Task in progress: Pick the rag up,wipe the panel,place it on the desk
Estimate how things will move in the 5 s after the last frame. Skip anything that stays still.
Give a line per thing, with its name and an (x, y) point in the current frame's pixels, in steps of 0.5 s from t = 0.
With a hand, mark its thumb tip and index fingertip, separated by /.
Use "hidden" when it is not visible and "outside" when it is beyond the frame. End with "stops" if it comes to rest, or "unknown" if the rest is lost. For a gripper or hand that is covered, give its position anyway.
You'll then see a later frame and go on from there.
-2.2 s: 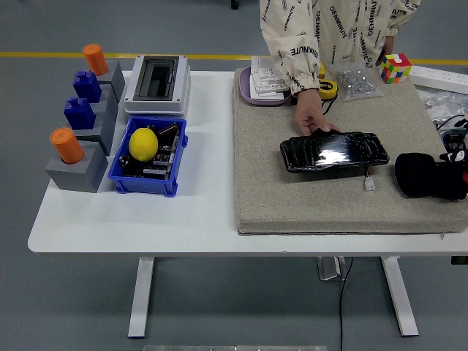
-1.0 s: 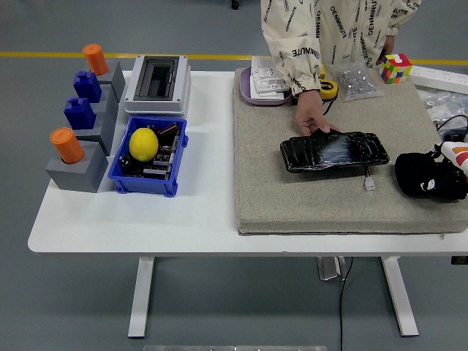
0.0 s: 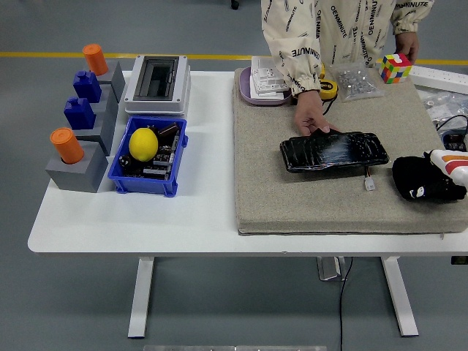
black rag: (429, 178) (429, 181) (431, 179) (437, 168) (437, 155) (422, 152) (411, 149) (385, 148) (348, 150) (315, 154) (322, 152)
robot hand: (410, 194)/(420, 160) (412, 193)/(420, 161) (414, 189)/(422, 157) (420, 177)/(428, 145) (418, 163)/(427, 131) (401, 160)/(411, 128) (390, 159)/(398, 127) (365, 158)/(371, 126) (330, 163)/(335, 131) (296, 168)/(298, 135) (302, 166)/(305, 133)

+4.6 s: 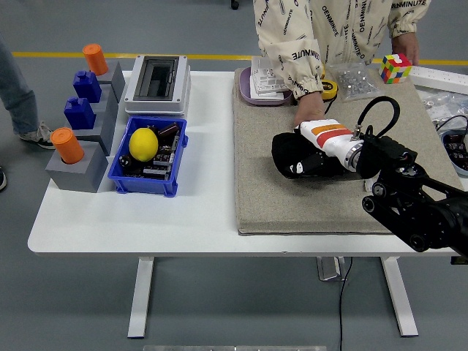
black rag: (310, 155) (325, 152) (348, 151) (384, 155) (405, 160) (408, 159) (406, 157) (404, 156) (401, 155) (402, 151) (407, 148)
glossy black panel: (332, 156) (333, 156) (335, 156) (337, 155) (338, 155) (339, 154) (339, 154) (339, 155) (339, 156) (340, 157) (343, 158)
robot hand: (291, 169)/(292, 136) (305, 165)/(308, 133) (327, 163)/(332, 131) (359, 166)/(367, 133) (380, 169)/(388, 136) (384, 168)/(391, 136) (381, 167)/(389, 135) (380, 166)/(387, 134) (376, 165)/(384, 133) (378, 161)/(385, 129) (385, 157)/(392, 125)
human hand (patterned sleeve) on the left: (326, 135)/(337, 136) (327, 134)/(338, 136) (329, 134)/(338, 135) (332, 133)/(337, 135) (333, 132)/(337, 135) (335, 131)/(338, 134) stops
human hand (bare arm): outside outside outside (269, 98)/(265, 136) (304, 131)/(303, 175) (307, 132)/(306, 175) (308, 132)/(304, 173) (308, 134)/(301, 173) (307, 135)/(299, 176) (309, 136)/(299, 178) (313, 138)/(301, 180)

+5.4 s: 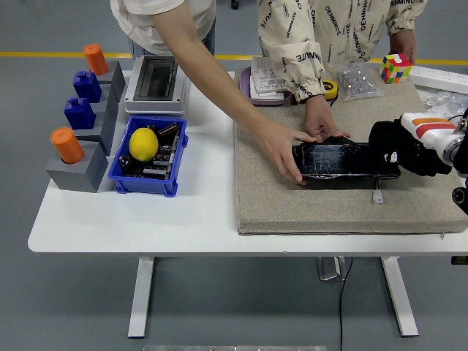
black rag: (407, 148) (407, 149) (397, 150) (375, 149) (342, 152) (310, 158) (307, 159) (351, 158) (399, 158) (420, 159) (407, 155)
robot hand: (385, 157)/(392, 126) (385, 158)/(392, 127) (374, 159)/(381, 128) (353, 160)/(359, 128) (322, 165)/(326, 132) (291, 172)/(292, 138) (289, 174)/(289, 141) (330, 170)/(334, 137) (375, 167)/(383, 135) (395, 167)/(404, 135) (383, 165)/(390, 132)
human hand (bare arm): (316, 140)/(301, 181) (198, 56)/(196, 74) outside outside outside outside outside outside outside outside outside

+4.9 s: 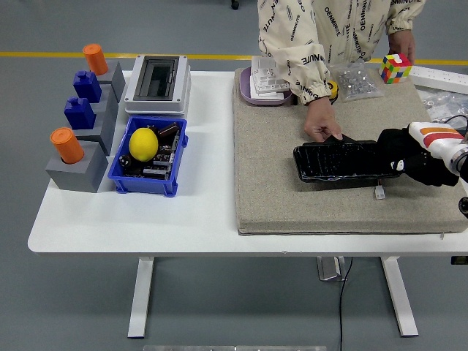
black rag: (416, 156) (371, 150) (328, 154) (307, 162) (329, 159) (382, 157) (416, 161) (421, 162) (407, 158) (370, 152) (326, 156)
robot hand: (391, 166)/(399, 134) (349, 161)/(355, 129) (308, 167)/(310, 134) (289, 178)/(288, 145) (310, 172)/(312, 139) (358, 167)/(364, 136) (390, 169)/(399, 137) (395, 170)/(403, 138) (381, 167)/(388, 135) (347, 164)/(352, 132) (307, 170)/(308, 137)

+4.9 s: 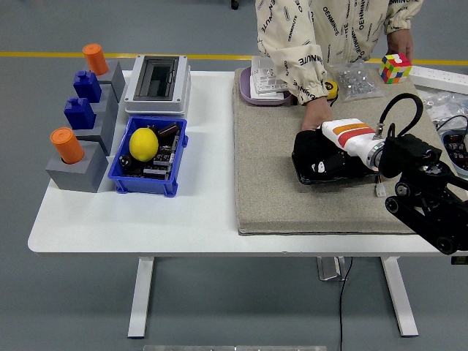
black rag: (332, 154) (303, 162) (329, 158) (385, 160) (425, 162) (443, 163) (443, 162) (441, 165) (438, 169) (435, 171) (432, 173)
robot hand: (312, 167)/(314, 135) (285, 178)/(283, 145) (311, 171)/(312, 138) (362, 168)/(368, 136) (402, 169)/(412, 137) (423, 170)/(435, 138) (423, 168)/(436, 136) (422, 170)/(435, 138) (421, 171)/(435, 142) (421, 168)/(429, 141) (423, 166)/(431, 135)
human hand (patterned sleeve) on the left: (337, 137)/(341, 138) (337, 137)/(342, 138) (339, 137)/(343, 139) (341, 137)/(343, 139) (341, 137)/(343, 138) (339, 136)/(341, 138) (337, 136)/(340, 138) (337, 136)/(340, 138) (337, 136)/(340, 138) (336, 136)/(338, 138) (332, 135)/(332, 137)
human hand (patterned sleeve) on the right: (388, 54)/(393, 64) (388, 55)/(394, 65) (390, 56)/(396, 66) (389, 56)/(395, 66) (388, 55)/(394, 65) (388, 55)/(393, 65) (388, 55)/(393, 65) (388, 55)/(393, 65) (388, 54)/(393, 64) (387, 54)/(390, 64) (386, 54)/(383, 63)

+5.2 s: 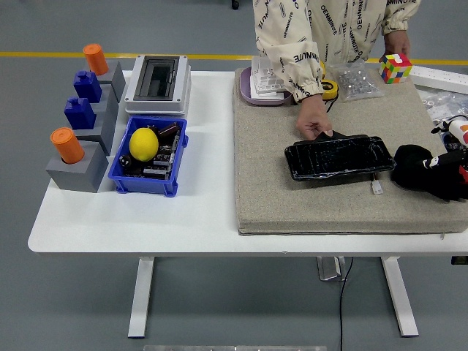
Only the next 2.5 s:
robot hand: (423, 165)/(431, 132) (423, 128)/(445, 95) (427, 102)/(454, 72) (429, 104)/(455, 74) stops
human hand (patterned sleeve) on the right: (385, 54)/(380, 62) (379, 55)/(377, 63) (372, 47)/(374, 56) (378, 62)/(380, 73) (388, 117)/(395, 132) (394, 144)/(407, 148)

